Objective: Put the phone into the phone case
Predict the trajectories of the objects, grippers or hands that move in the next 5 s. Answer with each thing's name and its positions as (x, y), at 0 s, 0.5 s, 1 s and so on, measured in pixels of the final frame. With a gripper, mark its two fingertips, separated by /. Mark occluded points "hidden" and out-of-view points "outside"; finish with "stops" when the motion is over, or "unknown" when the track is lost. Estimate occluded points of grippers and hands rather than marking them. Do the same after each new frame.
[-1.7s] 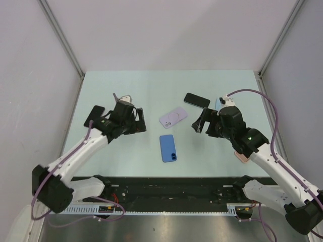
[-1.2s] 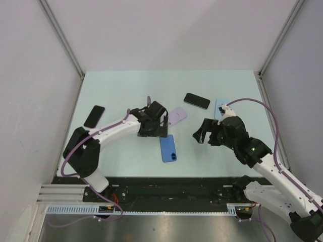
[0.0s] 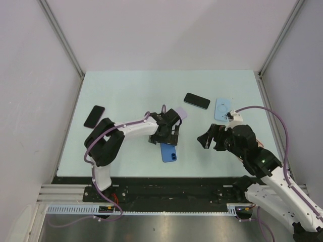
blue phone: (168, 148) (167, 148) (166, 152) (166, 153) (166, 154) (167, 155) (169, 156) (171, 158) (174, 156) (187, 153) (194, 155)
robot's left gripper: (157, 143)/(173, 145) (159, 142)/(174, 144) (159, 144)/(172, 146) (157, 148)/(172, 151) (156, 148)/(173, 152) (157, 152)/(173, 156) (160, 154)/(172, 157) (166, 157)/(177, 159) (164, 156)/(179, 160) (162, 120)/(177, 129) (162, 113)/(173, 124)
robot's right gripper: (198, 138)/(213, 139) (200, 138)/(215, 139) (197, 143)/(211, 146) (191, 141)/(201, 147) (194, 140)/(205, 146) (197, 144)/(208, 149) (192, 145)/(202, 151) (177, 146)/(184, 151) (178, 148)/(178, 148) (193, 142)/(193, 142) (200, 148)/(200, 148)

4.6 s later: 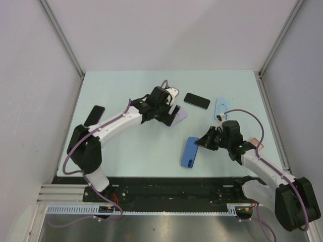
blue phone: (190, 152) (195, 156) (196, 157) (197, 157) (198, 156) (197, 156) (198, 157) (199, 156) (200, 156) (198, 154) (196, 151)
lilac phone case: (173, 117) (173, 117) (173, 117) (173, 117) (176, 123) (176, 124) (176, 124) (176, 123) (176, 123) (177, 129) (178, 134)
robot's left gripper: (158, 112)/(172, 121) (163, 113)/(173, 125) (162, 113)/(172, 124) (161, 115)/(170, 123) (165, 123)/(174, 129) (163, 141)/(174, 145) (166, 110)/(177, 121) (170, 120)/(179, 132) (169, 120)/(178, 131) (171, 125)/(178, 133) (174, 143)/(181, 150)
robot's right gripper: (196, 143)/(196, 143) (201, 148)/(201, 148) (203, 148)/(203, 148) (204, 147)/(204, 147) (204, 147)/(204, 147) (203, 147)/(203, 147) (204, 148)/(204, 148) (206, 147)/(206, 147) (207, 147)/(207, 147) (207, 146)/(207, 146) (205, 143)/(205, 143)

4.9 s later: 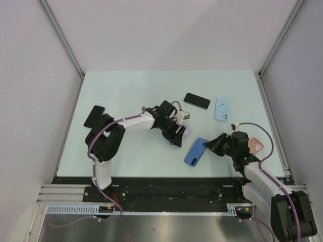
blue phone: (196, 152) (198, 149) (199, 149) (199, 150) (199, 149) (197, 148) (196, 147) (196, 146) (195, 146) (187, 141) (177, 136)
lilac phone case: (179, 134) (176, 134) (176, 134) (175, 135) (175, 137) (178, 142) (183, 148) (182, 149) (181, 148) (175, 143) (165, 138)
robot's left gripper: (175, 141)/(181, 146) (166, 129)/(178, 139) (166, 128)/(175, 140) (169, 130)/(177, 142) (170, 133)/(177, 143) (174, 140)/(181, 148) (177, 147)/(184, 154) (176, 146)/(184, 154) (167, 135)/(178, 141) (156, 124)/(169, 130) (145, 126)/(160, 130)
robot's right gripper: (205, 144)/(205, 144) (207, 142)/(207, 142) (208, 143)/(208, 143) (208, 143)/(208, 143) (207, 142)/(207, 142) (206, 141)/(206, 141) (204, 139)/(204, 139) (204, 139)/(204, 139) (203, 139)/(203, 139) (197, 136)/(197, 136) (186, 128)/(186, 128)

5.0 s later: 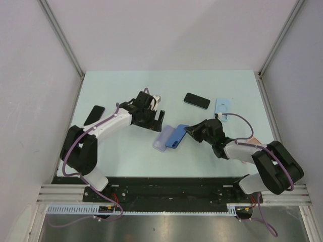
blue phone: (177, 136) (184, 138) (197, 147) (199, 149) (186, 145) (182, 143) (182, 143) (181, 144) (180, 145) stops
lilac phone case: (165, 138) (165, 138) (174, 143) (179, 146) stops
robot's left gripper: (146, 126)/(160, 130) (153, 129)/(162, 131) (160, 139)/(168, 139) (174, 154)/(182, 155) (145, 140)/(159, 138) (133, 142)/(148, 138) (132, 141)/(147, 137) (132, 142)/(146, 137) (132, 142)/(146, 137) (133, 142)/(148, 138) (144, 141)/(154, 139)
robot's right gripper: (186, 128)/(186, 128) (191, 128)/(191, 128) (205, 138)/(205, 138) (206, 139)/(206, 139) (184, 132)/(184, 132) (179, 131)/(179, 131) (180, 132)/(180, 132) (176, 135)/(179, 133) (173, 139)/(180, 136) (172, 139)/(181, 136) (178, 137)/(186, 136)

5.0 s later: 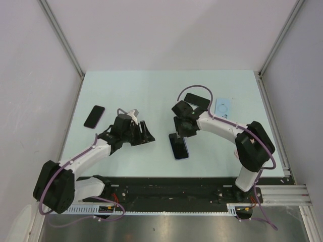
robot's left gripper: (146, 141)/(154, 139) (168, 142)/(168, 142) (170, 146)/(170, 146) (170, 147)/(170, 147) (164, 145)/(167, 145) (165, 142)/(169, 142) (171, 145)/(171, 145) (171, 145)/(171, 145) (171, 145)/(171, 145) stops
robot's right gripper: (180, 137)/(187, 136) (191, 139)/(192, 139) (189, 142)/(190, 142) (185, 144)/(185, 144) (183, 146)/(184, 146) (182, 149)/(187, 150) (177, 148)/(184, 150) (178, 146)/(184, 149) (179, 142)/(183, 148) (177, 143)/(179, 148) (179, 146)/(179, 147)

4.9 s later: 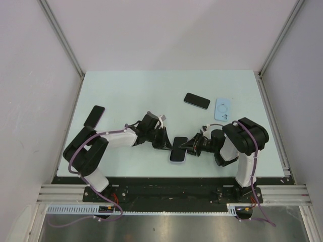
blue phone: (179, 149) (177, 134) (176, 134) (174, 135) (174, 135) (174, 137) (172, 148) (171, 149) (169, 155) (167, 161) (166, 165)
lilac phone case: (179, 150) (177, 135) (176, 135) (174, 135) (174, 135) (174, 137) (172, 148) (171, 149) (169, 155) (167, 161) (166, 165)
robot's left gripper: (171, 148)/(172, 148) (165, 139)/(170, 138) (168, 141)/(169, 141) (168, 142)/(168, 142) (166, 145)/(169, 144) (170, 149)/(170, 149) (163, 139)/(166, 138) (164, 138)/(164, 138) (166, 143)/(166, 143) (166, 152)/(166, 152) (166, 153)/(166, 153)
robot's right gripper: (179, 146)/(179, 147) (177, 131)/(177, 132) (173, 132)/(172, 132) (172, 133)/(172, 133) (173, 131)/(173, 131) (173, 133)/(173, 133) (170, 144)/(170, 144) (169, 146)/(169, 146) (173, 141)/(176, 140) (169, 146)/(172, 142) (169, 150)/(169, 148)

